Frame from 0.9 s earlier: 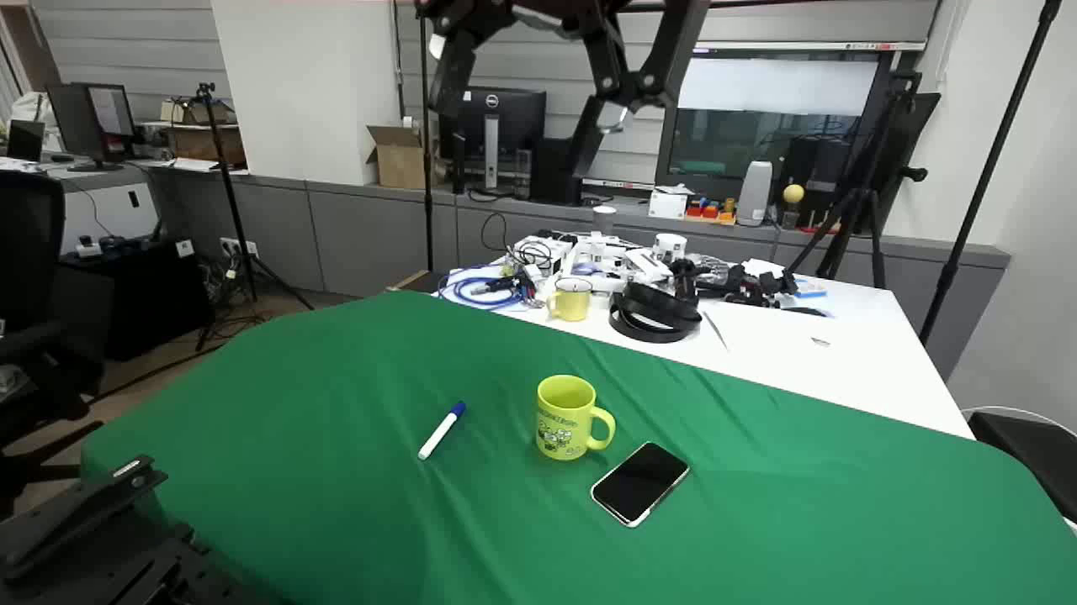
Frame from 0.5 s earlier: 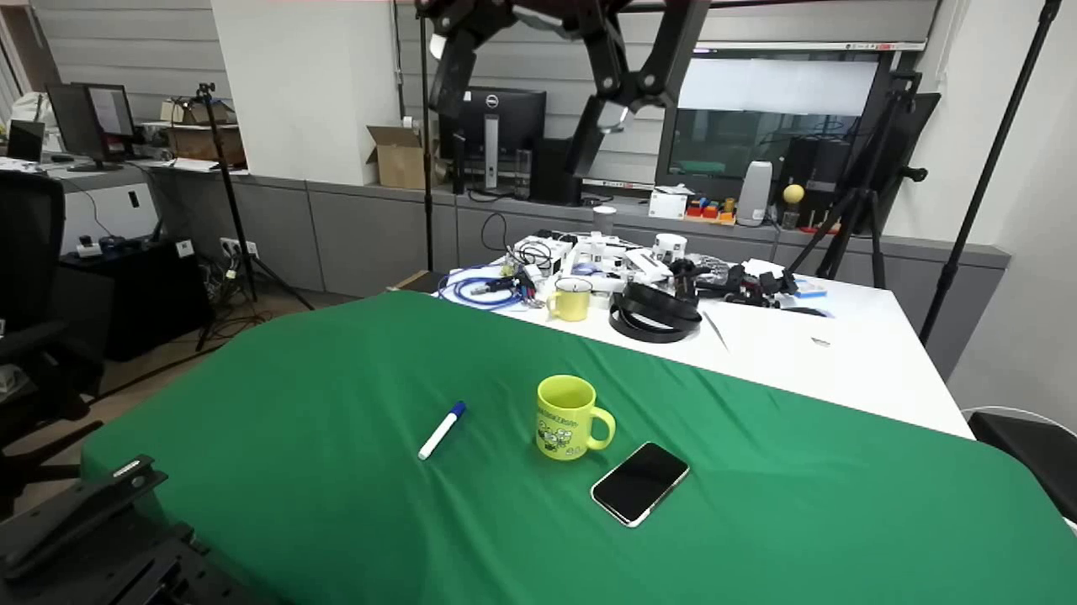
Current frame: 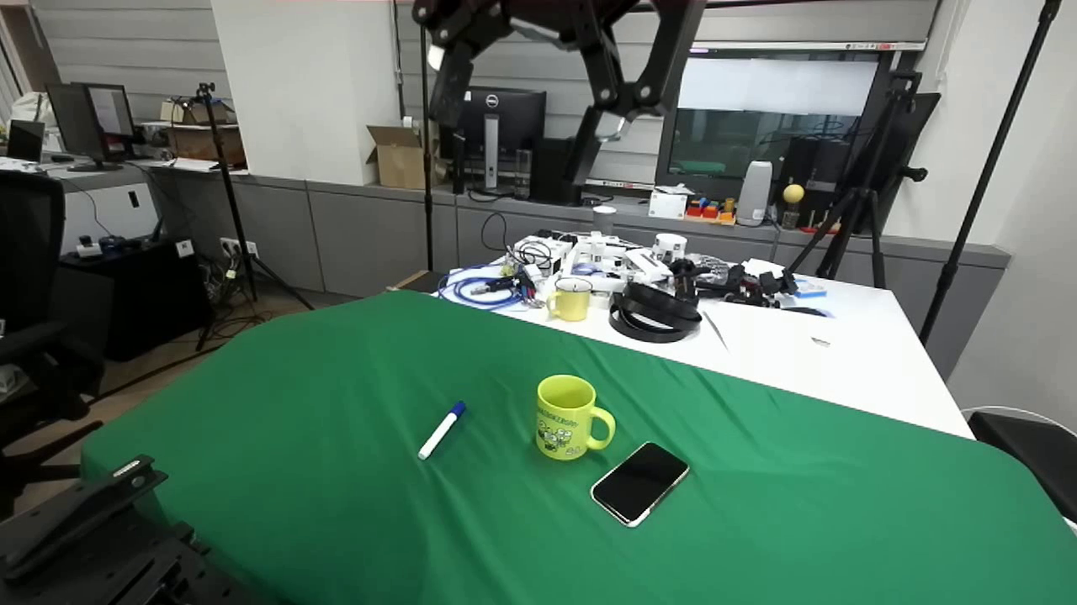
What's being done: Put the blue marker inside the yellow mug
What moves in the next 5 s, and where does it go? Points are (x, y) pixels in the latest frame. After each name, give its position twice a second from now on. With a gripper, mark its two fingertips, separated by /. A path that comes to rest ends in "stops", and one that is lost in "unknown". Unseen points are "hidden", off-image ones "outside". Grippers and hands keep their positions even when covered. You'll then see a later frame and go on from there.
gripper: (573, 177)/(453, 125) (495, 255)/(407, 227) (430, 290)/(362, 274) (431, 295)/(366, 279) (484, 291)/(421, 277) (502, 300)/(446, 288) (489, 335)/(436, 323) (489, 342)/(436, 330) (484, 385)/(433, 372) (467, 413)/(416, 401) (460, 422)/(409, 410)

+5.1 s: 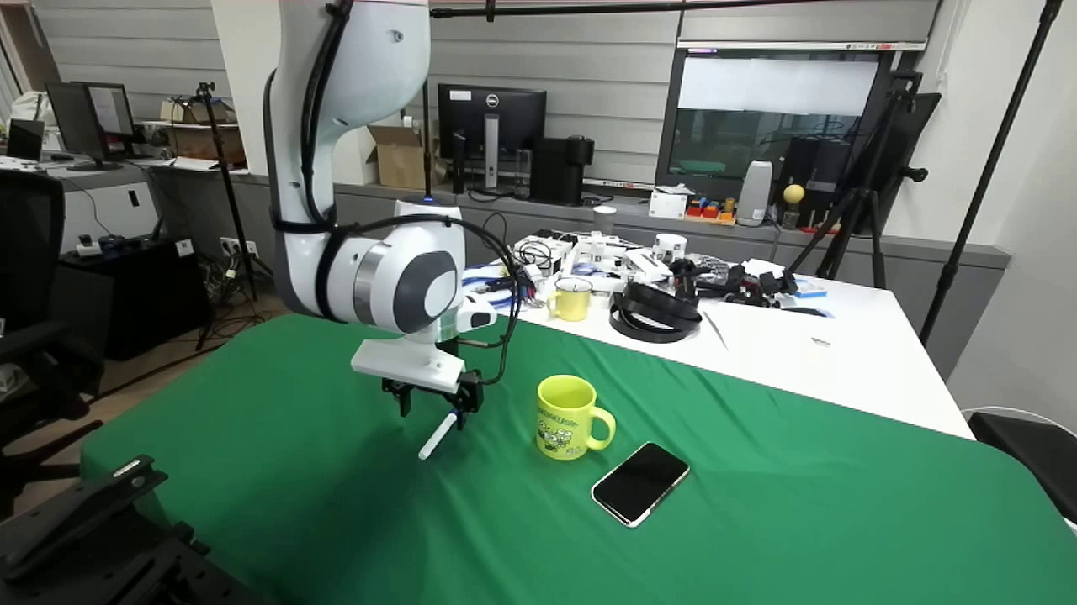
white marker with blue cap: (443, 430) (439, 430) (447, 426) (459, 405) (469, 367) (484, 335) (513, 324) (531, 334) (541, 358) (550, 378) (559, 397)
gripper: (460, 423)/(409, 411) (451, 428)/(422, 422) (450, 426)/(440, 424) (469, 405)/(460, 401) (479, 368)/(472, 362) (483, 341)/(478, 332) (514, 326)/(511, 317) (530, 339)/(529, 330) (541, 365)/(541, 355) (562, 389)/(562, 380) (560, 397)/(560, 366)

